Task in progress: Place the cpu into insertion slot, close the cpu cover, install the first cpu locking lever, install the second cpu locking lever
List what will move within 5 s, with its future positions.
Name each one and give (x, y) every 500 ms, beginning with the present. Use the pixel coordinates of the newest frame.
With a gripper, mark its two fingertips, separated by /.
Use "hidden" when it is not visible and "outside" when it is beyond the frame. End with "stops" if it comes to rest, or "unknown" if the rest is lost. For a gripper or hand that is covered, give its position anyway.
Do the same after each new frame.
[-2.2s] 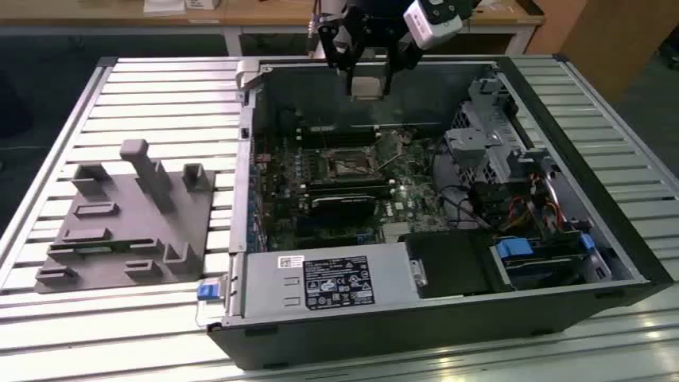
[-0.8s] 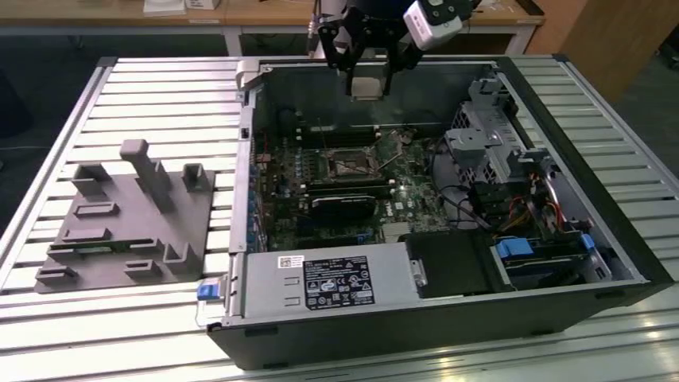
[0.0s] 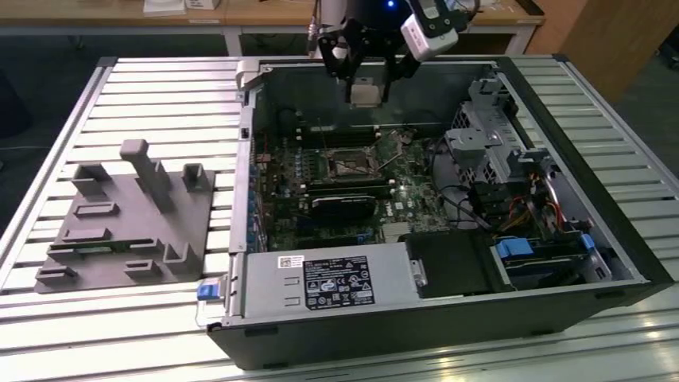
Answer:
silver cpu chip: (365, 95) (364, 100) (363, 104) (362, 109) (362, 113) (361, 116) (361, 120) stops
gripper: (380, 107)/(351, 108) (379, 111)/(349, 112) (377, 115)/(348, 116) (376, 119)/(347, 120) (376, 123)/(347, 124) (375, 126)/(347, 127) (375, 129)/(346, 129) stops

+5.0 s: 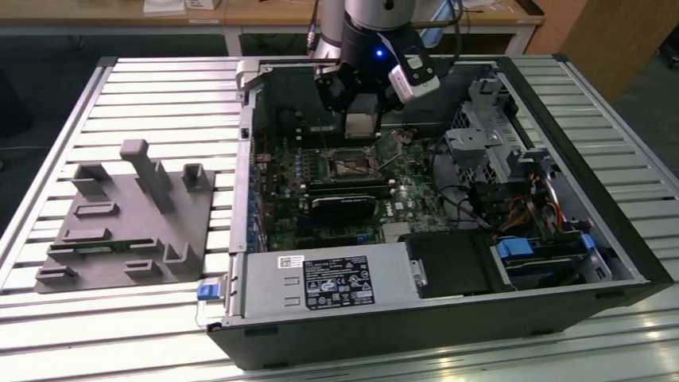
silver cpu chip: (360, 125) (359, 127) (359, 128) (358, 130) (357, 132) (355, 135) (354, 137) (353, 139) stops
gripper: (374, 134)/(346, 135) (373, 135)/(346, 136) (373, 136)/(346, 137) (373, 138)/(346, 138) (372, 140)/(344, 141) (370, 143)/(343, 144) (368, 145)/(341, 146) (367, 146)/(340, 147) stops

